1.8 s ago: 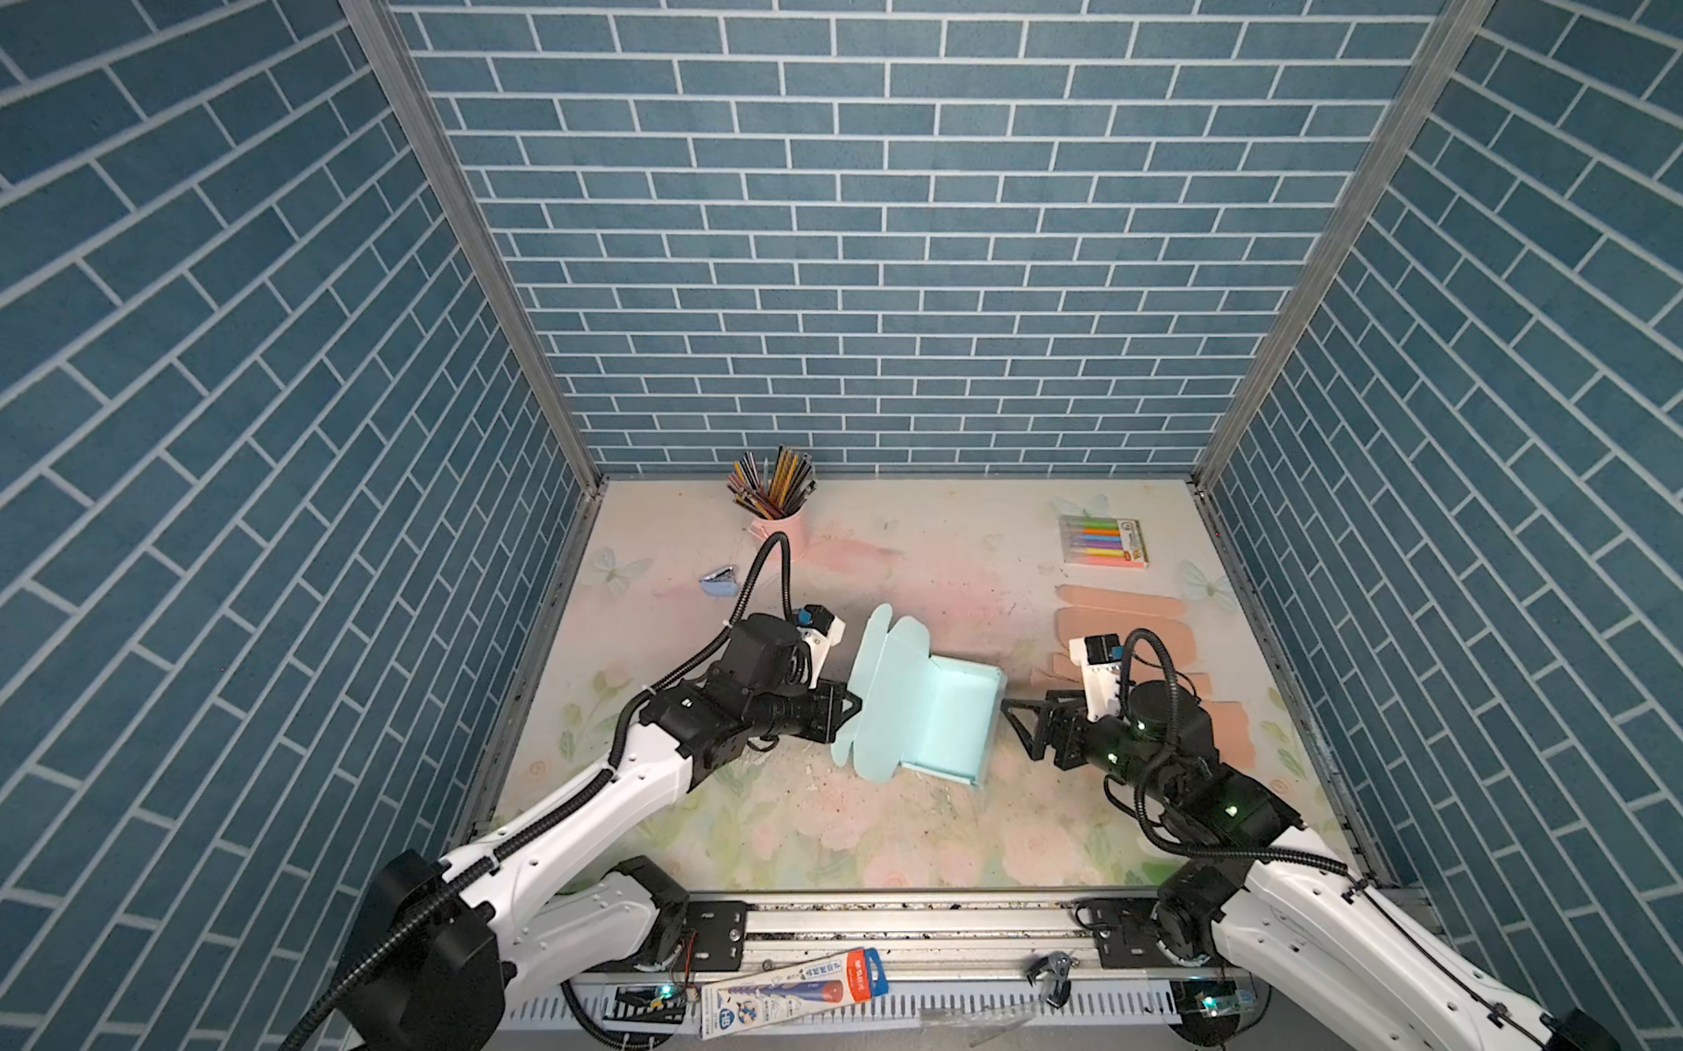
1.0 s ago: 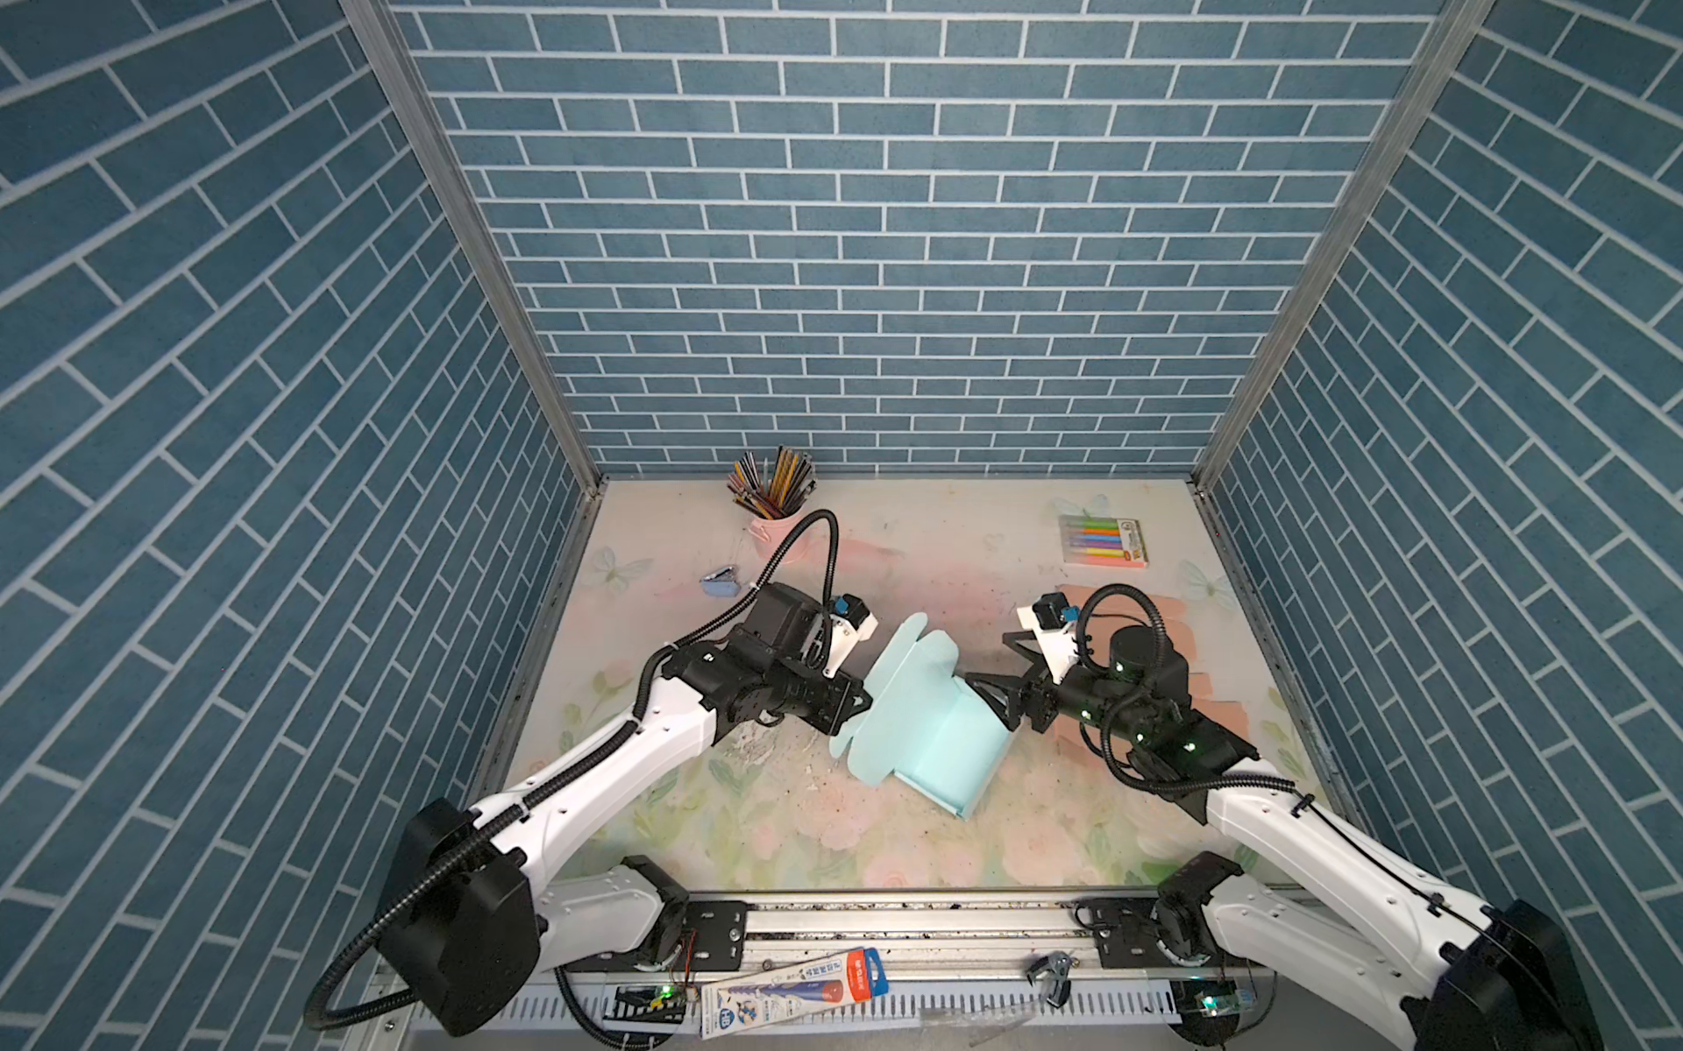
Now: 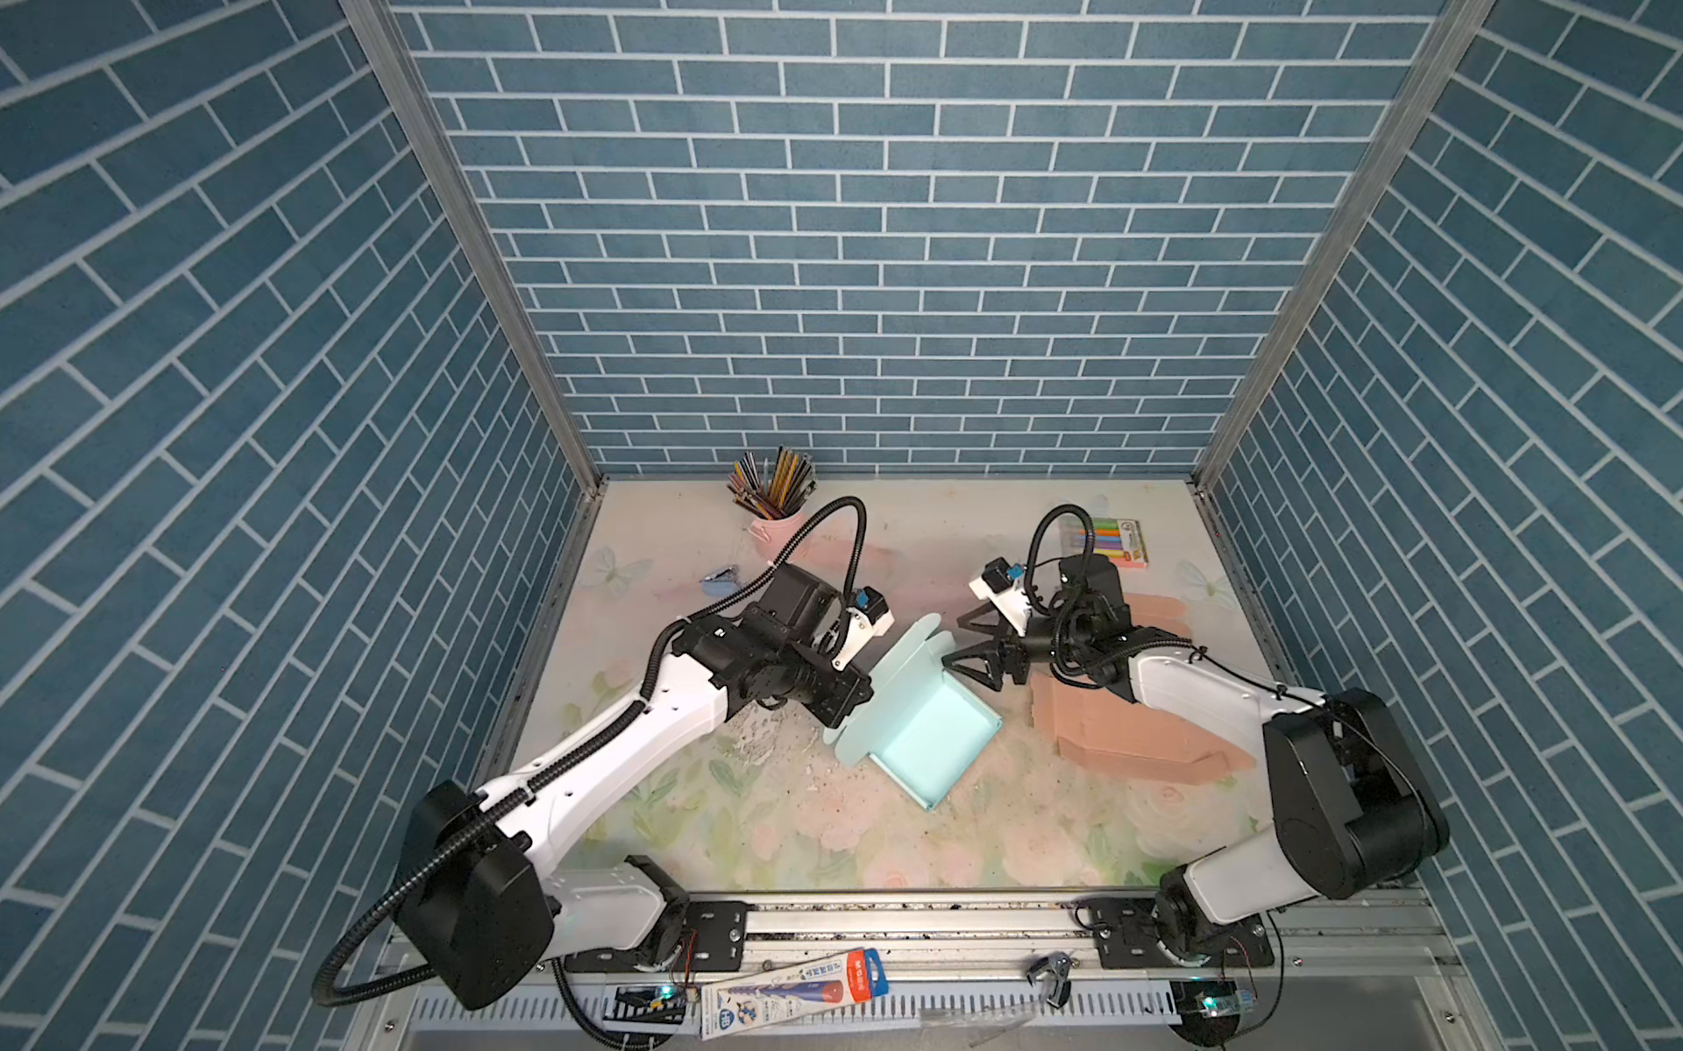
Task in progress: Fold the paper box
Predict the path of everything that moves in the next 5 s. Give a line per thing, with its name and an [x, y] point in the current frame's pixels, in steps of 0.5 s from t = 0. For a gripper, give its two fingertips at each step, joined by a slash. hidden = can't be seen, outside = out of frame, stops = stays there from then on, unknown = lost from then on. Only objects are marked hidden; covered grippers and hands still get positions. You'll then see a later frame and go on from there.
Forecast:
robot's left gripper: [869, 695]/[871, 696] [871, 694]/[872, 696] [867, 695]/[868, 696] [868, 691]/[870, 692] [865, 691]/[869, 695] [832, 682]/[870, 710] [830, 679]/[873, 698] [819, 680]/[863, 696] [805, 693]/[849, 706] [795, 686]/[838, 698] [802, 676]/[842, 693]
robot's right gripper: [945, 659]/[959, 623] [934, 664]/[945, 633] [934, 661]/[940, 643] [935, 658]/[937, 649] [936, 657]/[937, 655] [942, 657]/[943, 656] stops

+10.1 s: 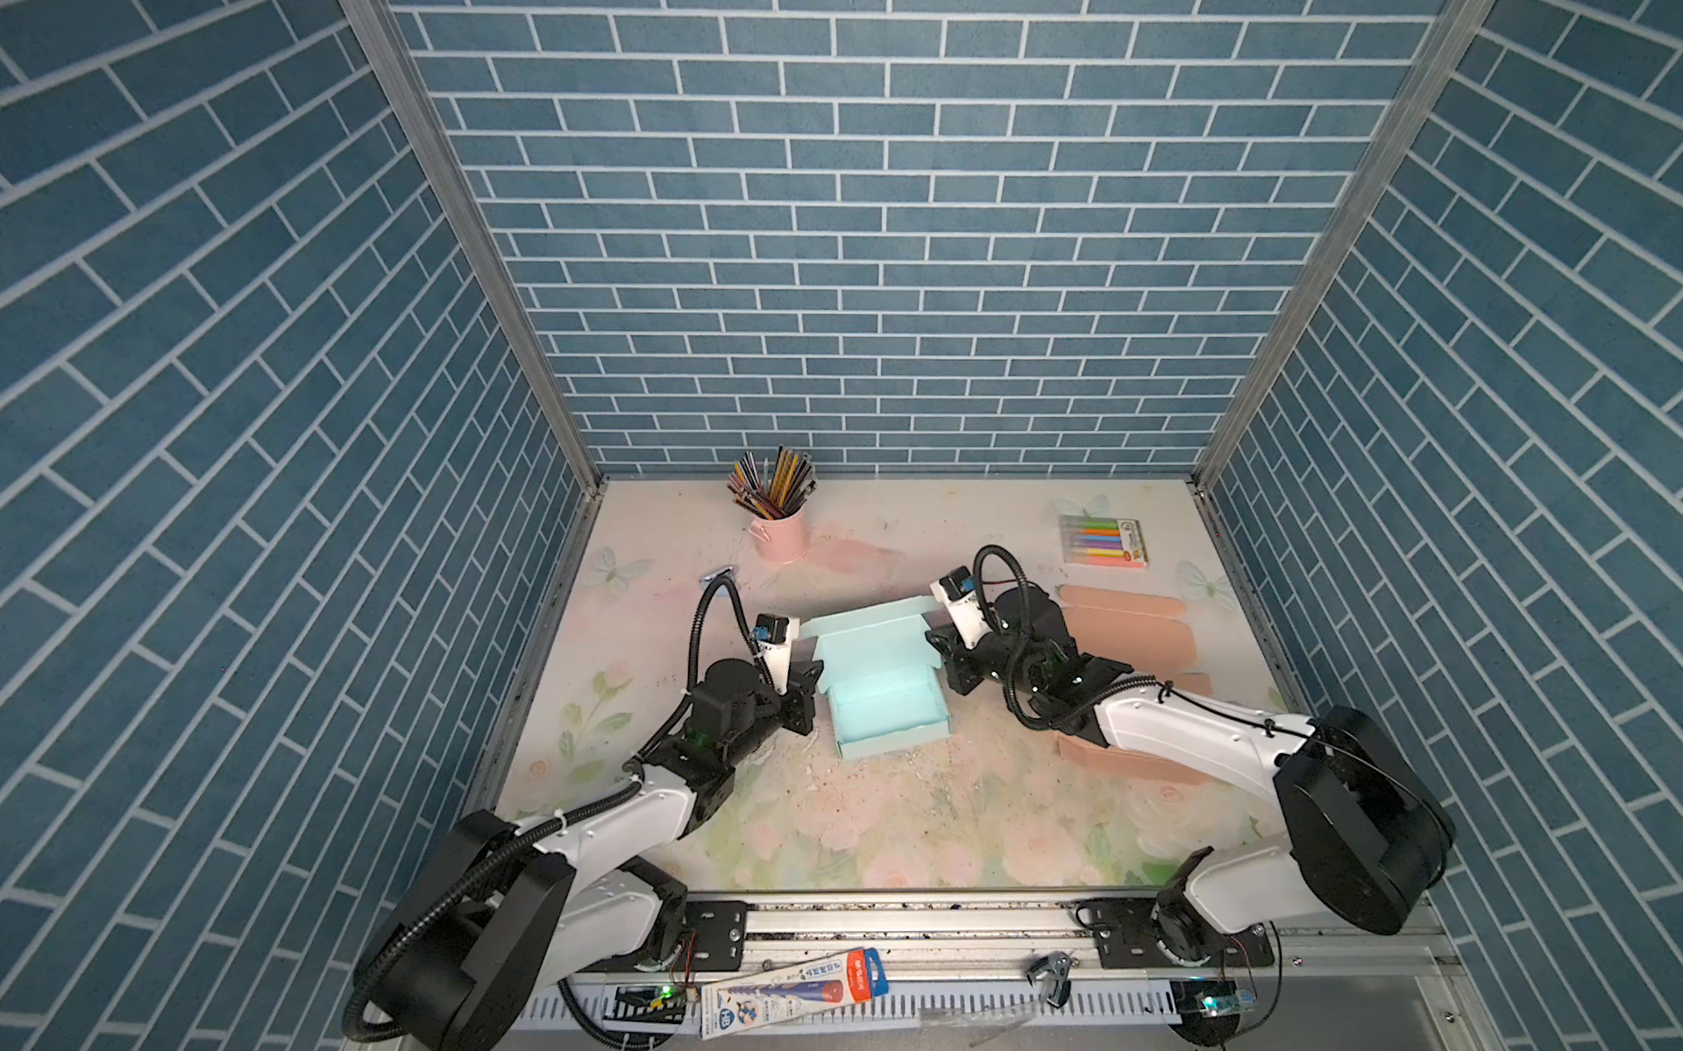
mint green paper box: [878, 678] [871, 672] [867, 669] [865, 669] [866, 682] [871, 698] [874, 708] [880, 713] [890, 717] stops
robot's left gripper: [823, 665]/[824, 666] [815, 659]/[816, 659] [817, 648]/[818, 648] [818, 652]/[820, 652] [818, 668]/[820, 669] [823, 687]/[825, 687] [830, 701]/[835, 703] [834, 708]/[838, 710] [841, 716]/[846, 718] [843, 718]/[851, 722] [826, 724]/[878, 749]
robot's right gripper: [925, 637]/[926, 635] [912, 641]/[916, 639] [911, 636]/[916, 633] [908, 642]/[914, 639] [909, 658]/[915, 655] [915, 674]/[921, 671] [922, 694]/[928, 690] [924, 706]/[933, 701] [932, 720]/[956, 707] [939, 729]/[976, 710] [943, 739]/[981, 718]

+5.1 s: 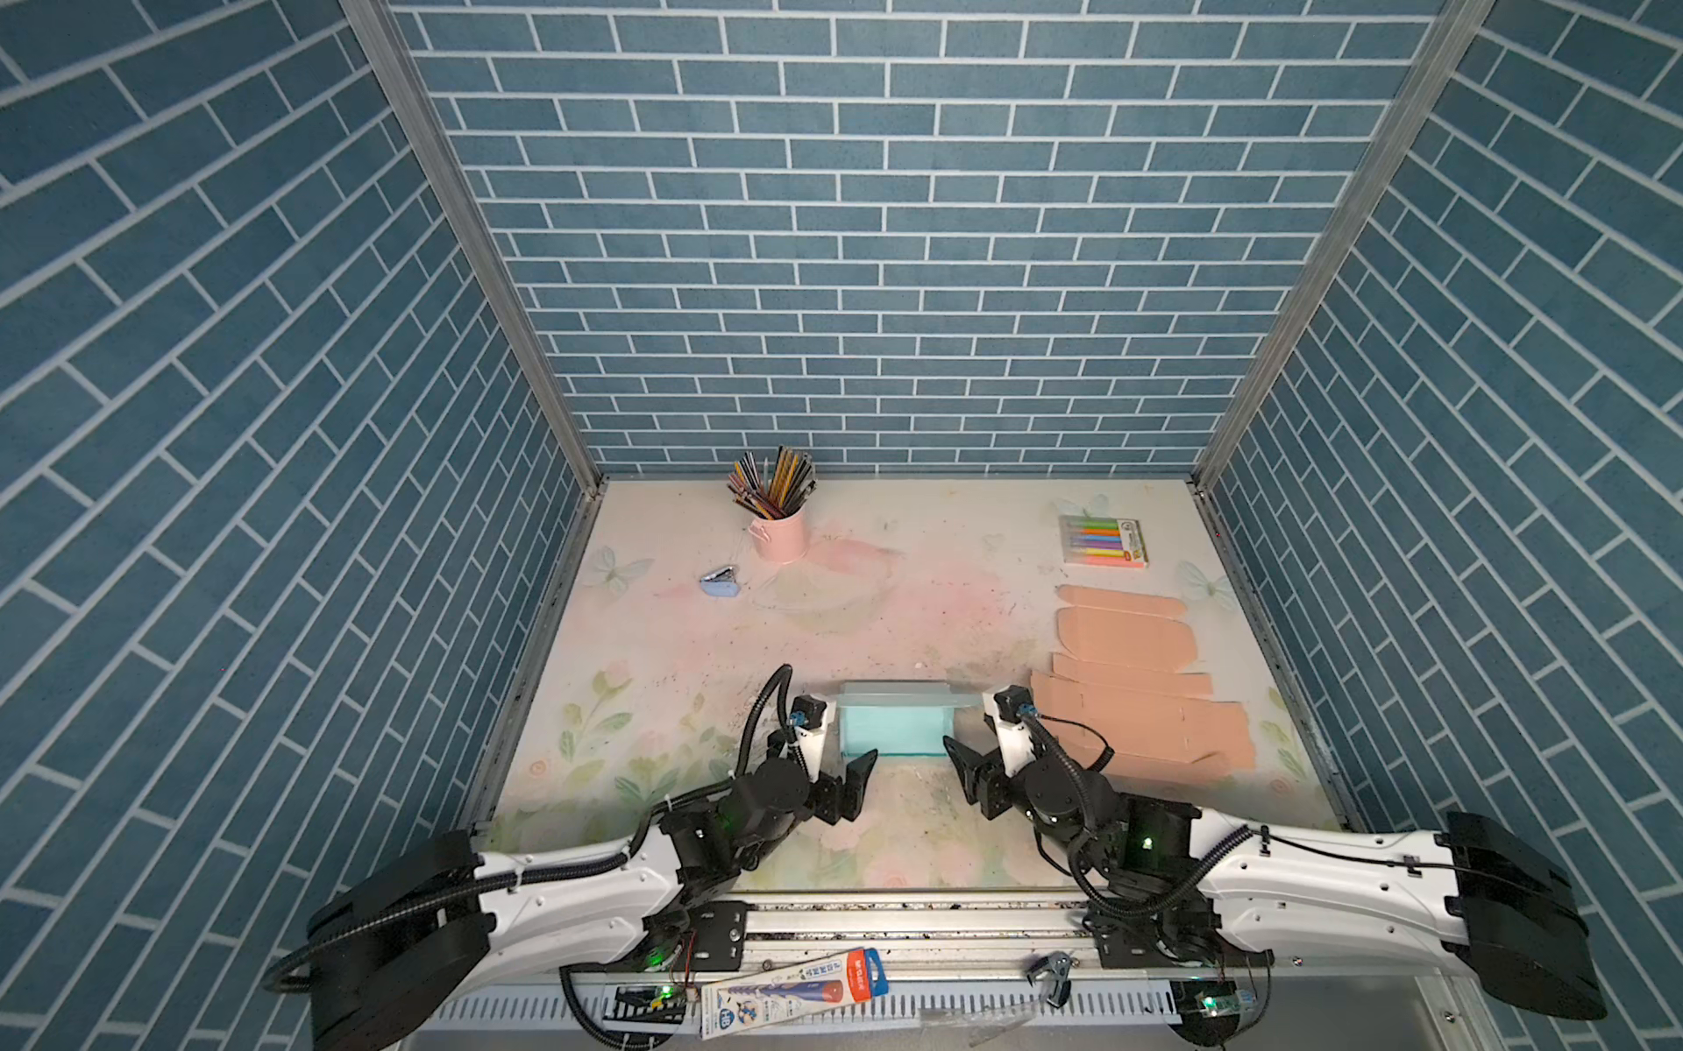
robot's left gripper: [823, 729]/[875, 754] [819, 731]/[873, 754] [822, 717]/[877, 741] [835, 684]/[893, 711] [831, 650]/[887, 667] [830, 644]/[883, 658] [825, 662]/[878, 675] [820, 676]/[872, 689] [817, 692]/[868, 704] [817, 703]/[867, 715] [818, 709]/[867, 719]
robot's right gripper: [946, 740]/[983, 719] [951, 725]/[990, 705] [953, 714]/[994, 695] [950, 672]/[991, 655] [948, 654]/[988, 636] [939, 658]/[976, 642] [940, 675]/[975, 659] [940, 688]/[974, 672] [944, 711]/[977, 695] stops

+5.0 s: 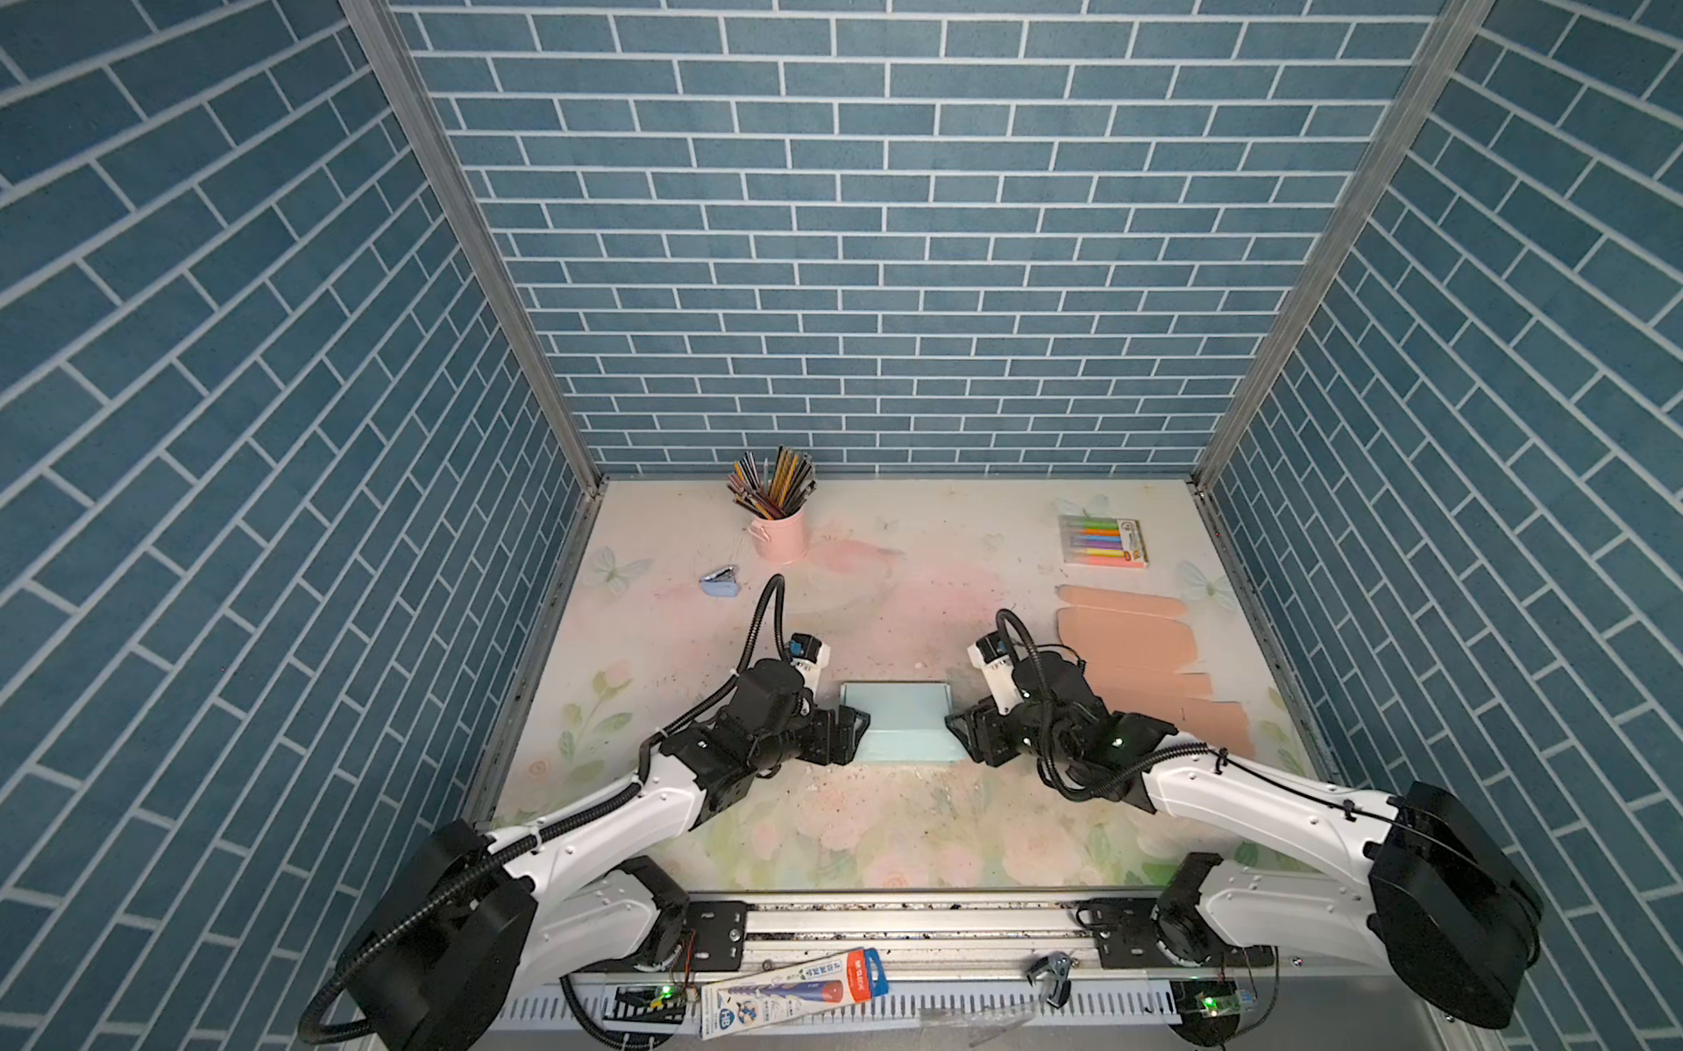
robot's left gripper: [818, 709]/[867, 719] [816, 719]/[864, 729] [817, 726]/[862, 734] [822, 729]/[859, 736] [823, 730]/[859, 737] [819, 730]/[860, 738] [813, 723]/[859, 734] [830, 745]/[876, 759] [834, 751]/[879, 764] [836, 759]/[880, 772] [842, 766]/[886, 779]
robot's right gripper: [948, 721]/[979, 707] [948, 731]/[978, 718] [947, 736]/[977, 723] [947, 740]/[977, 727] [944, 740]/[974, 727] [941, 742]/[973, 728] [943, 746]/[977, 730] [933, 765]/[966, 748] [930, 771]/[964, 755] [929, 779]/[962, 763] [921, 786]/[953, 770]

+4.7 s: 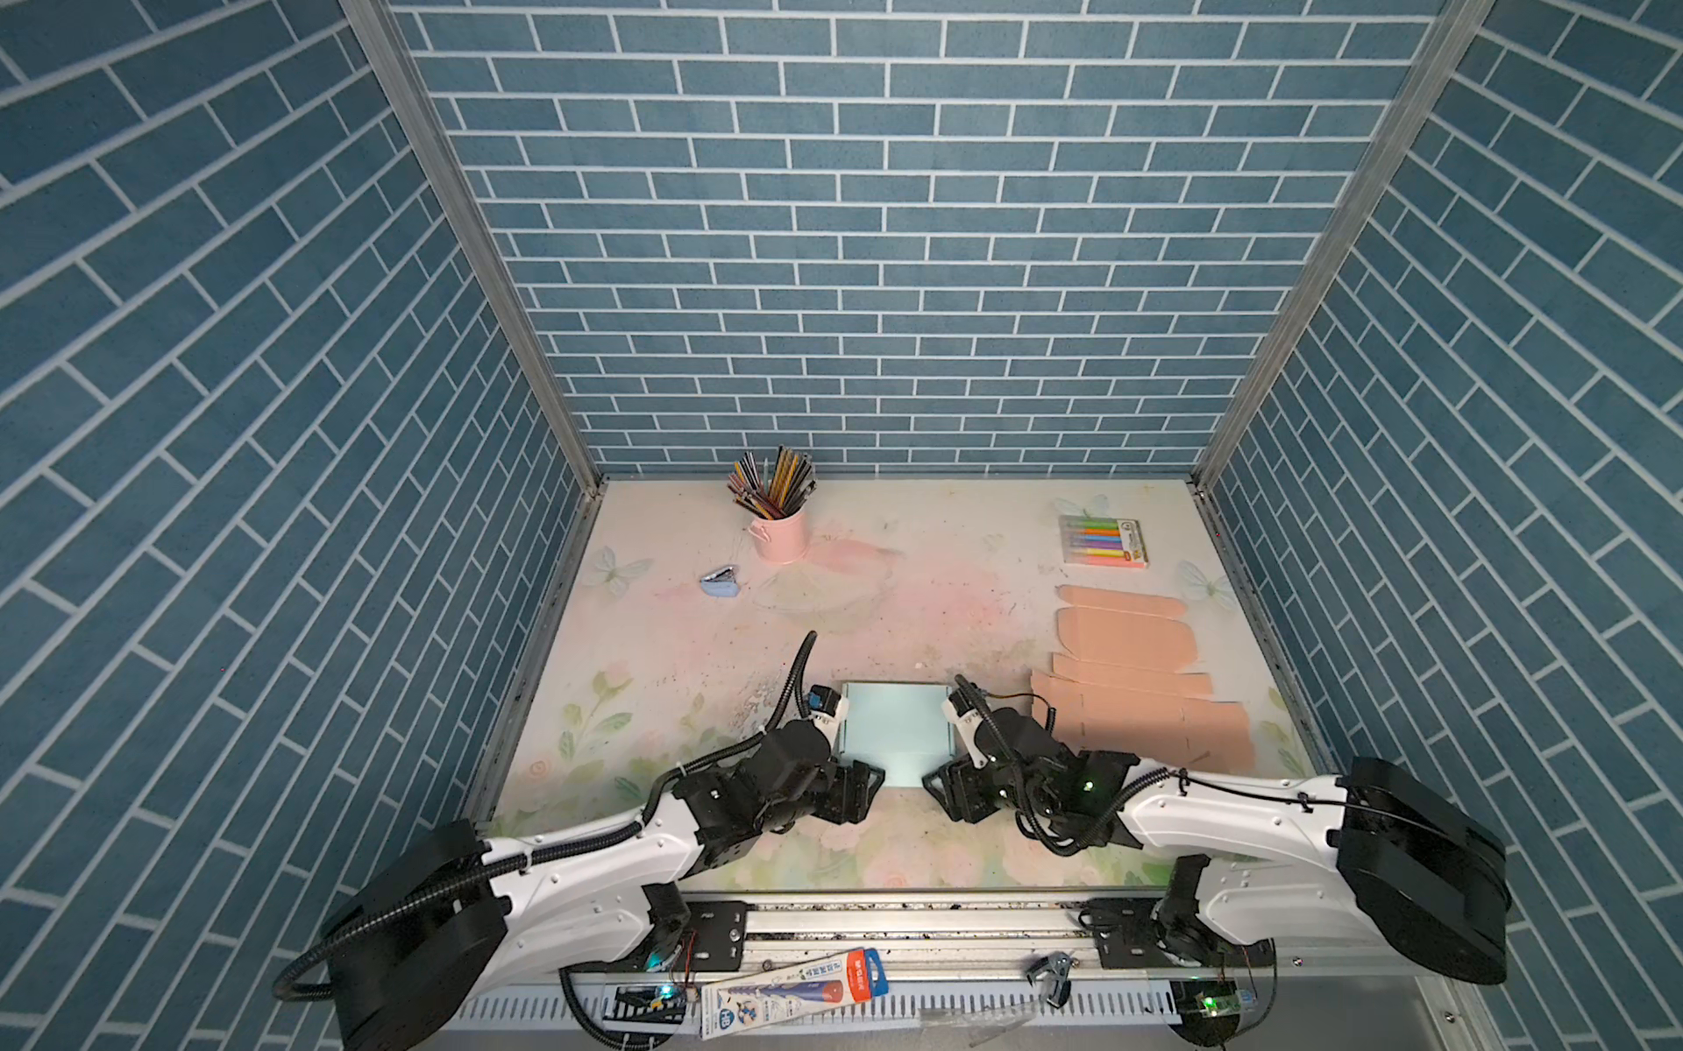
robot's left gripper: [839, 763]/[883, 776] [845, 769]/[888, 782] [845, 771]/[888, 783] [844, 774]/[884, 785] [841, 766]/[884, 778] [825, 721]/[870, 731] [818, 718]/[863, 729] [823, 716]/[867, 726] [827, 715]/[870, 727] [847, 679]/[888, 690] [847, 676]/[887, 686]
robot's right gripper: [924, 783]/[957, 767] [921, 786]/[953, 771] [921, 789]/[954, 774] [923, 787]/[956, 772] [924, 786]/[957, 772] [924, 785]/[958, 771] [927, 782]/[961, 768] [927, 782]/[961, 768] [934, 779]/[969, 765] [949, 756]/[985, 746] [949, 738]/[983, 729]

